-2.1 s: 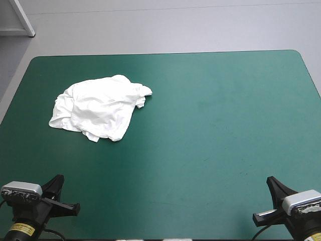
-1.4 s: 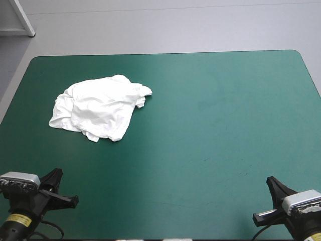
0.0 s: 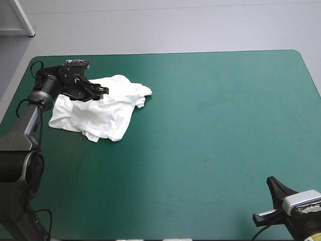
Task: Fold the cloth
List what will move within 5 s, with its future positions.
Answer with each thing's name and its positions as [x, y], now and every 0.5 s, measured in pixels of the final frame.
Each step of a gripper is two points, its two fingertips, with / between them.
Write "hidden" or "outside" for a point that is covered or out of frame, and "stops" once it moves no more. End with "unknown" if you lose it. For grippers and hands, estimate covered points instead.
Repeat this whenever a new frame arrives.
white T-shirt: [99, 107] [104, 107] [154, 126] [184, 138] [184, 138] [184, 138] [184, 138] [184, 138] [184, 138] [184, 138] [182, 132]
left gripper: [96, 99]/[100, 88] [103, 106]/[105, 100] [151, 127]/[154, 125] [174, 132]/[181, 124] [158, 129]/[168, 116] [134, 139]/[142, 127] [127, 142]/[134, 132] [129, 140]/[134, 133] [130, 138]/[133, 134] [131, 138]/[133, 135] [126, 117]/[128, 115]
right gripper: [268, 178]/[272, 177] [268, 178]/[272, 177] [268, 178]/[272, 177] [269, 175]/[281, 172] [267, 164]/[286, 159] [261, 144]/[281, 141] [252, 136]/[266, 132] [244, 135]/[253, 129] [236, 135]/[241, 127] [231, 132]/[232, 128] [235, 94]/[236, 91]

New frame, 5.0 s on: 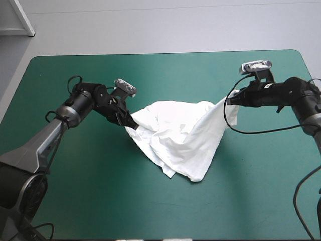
white T-shirt: [183, 135] [166, 92] [161, 88] [165, 142] [157, 146] [164, 139] stops
left gripper: [128, 122]/[130, 119] [84, 57]/[86, 54] [22, 7]/[25, 5] outside [91, 56]/[94, 53] [118, 80]/[122, 75] [100, 89]/[110, 77] [88, 136]/[95, 119] [85, 166]/[90, 151] [89, 161]/[91, 152] [94, 157]/[95, 154]
right gripper: [234, 97]/[235, 94] [257, 42]/[259, 39] [293, 8]/[296, 5] outside [250, 76]/[252, 73] [234, 76]/[234, 71] [247, 55]/[245, 41] [255, 64]/[254, 47] [250, 90]/[250, 73] [245, 98]/[244, 82] [246, 105]/[245, 88]

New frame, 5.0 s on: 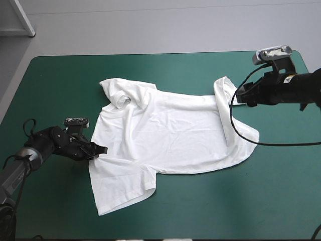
white T-shirt: [164, 138] [164, 138] [164, 137] [166, 125] [168, 112] [164, 120] [159, 128] [154, 128] [157, 130] stops
left gripper: [94, 157]/[95, 154] [94, 157]/[96, 154] [94, 156]/[95, 153] [87, 134]/[88, 131] [79, 113]/[80, 109] outside outside [51, 15]/[54, 12] [80, 44]/[82, 41] [98, 66]/[103, 57] [91, 55]/[98, 42]
right gripper: [246, 104]/[245, 86] [246, 122]/[246, 111] [246, 138]/[247, 134] [259, 114]/[260, 110] [272, 90]/[274, 87] outside outside [268, 25]/[271, 22] [245, 46]/[246, 43] [233, 61]/[233, 51] [259, 39]/[258, 25]

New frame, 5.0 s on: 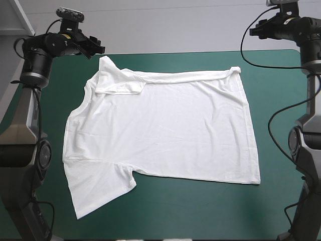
white T-shirt: [159, 131] [159, 131] [159, 131] [159, 131] [159, 131] [159, 131] [154, 125] [138, 121] [114, 122] [106, 123] [106, 123]
left gripper: [90, 54]/[98, 41] [74, 59]/[80, 42] [67, 108]/[73, 92] [66, 138]/[70, 124] [67, 162]/[70, 150] [71, 161]/[72, 153] [62, 140]/[63, 137] [43, 117]/[44, 114] [23, 112]/[24, 109] [19, 115]/[20, 104] [21, 93]/[20, 78]
right gripper: [261, 37]/[260, 23] [269, 26]/[267, 8] outside outside [275, 19]/[276, 13] [272, 19]/[273, 13] [271, 19]/[272, 13] [268, 21]/[269, 14] [261, 24]/[262, 17] [256, 27]/[256, 20] [260, 28]/[261, 21]

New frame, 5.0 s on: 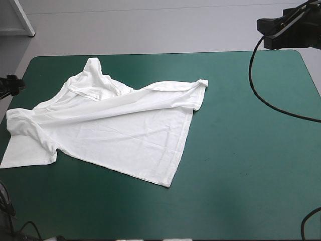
left gripper: [16, 92]/[15, 77] [91, 110]/[102, 98] [135, 183]/[144, 171] [154, 201]/[163, 190] [160, 190]/[166, 184] [160, 173]/[162, 171] [143, 178]/[145, 176] [138, 184]/[140, 182] [138, 184]/[140, 182] [142, 182]/[144, 180] [146, 179]/[149, 177]
right gripper: [258, 28]/[259, 21] [278, 29]/[280, 21] [292, 28]/[294, 20] [283, 30]/[285, 22] [278, 35]/[280, 27] [275, 38]/[277, 30] [221, 77]/[217, 64] [207, 86]/[203, 77] [203, 90]/[200, 84] stops

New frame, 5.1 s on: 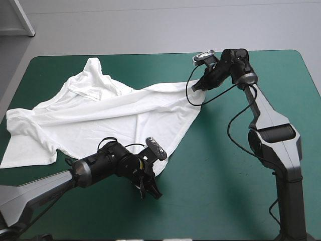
white T-shirt: [105, 122] [115, 109] [131, 86] [141, 65] [160, 62] [165, 75] [162, 71] [158, 68] [157, 71] [159, 78] [160, 80]
left gripper: [147, 178]/[150, 176] [142, 125]/[145, 123] [96, 47]/[99, 45] [45, 3]/[48, 1] outside outside outside outside [88, 67]/[90, 64] [91, 91]/[92, 88] [90, 98]/[92, 95]
right gripper: [201, 88]/[200, 85] [205, 52]/[204, 48] [221, 19]/[222, 16] [233, 3]/[236, 0] outside outside outside outside [220, 49]/[220, 46] [230, 78]/[230, 74] [237, 96]/[237, 93]

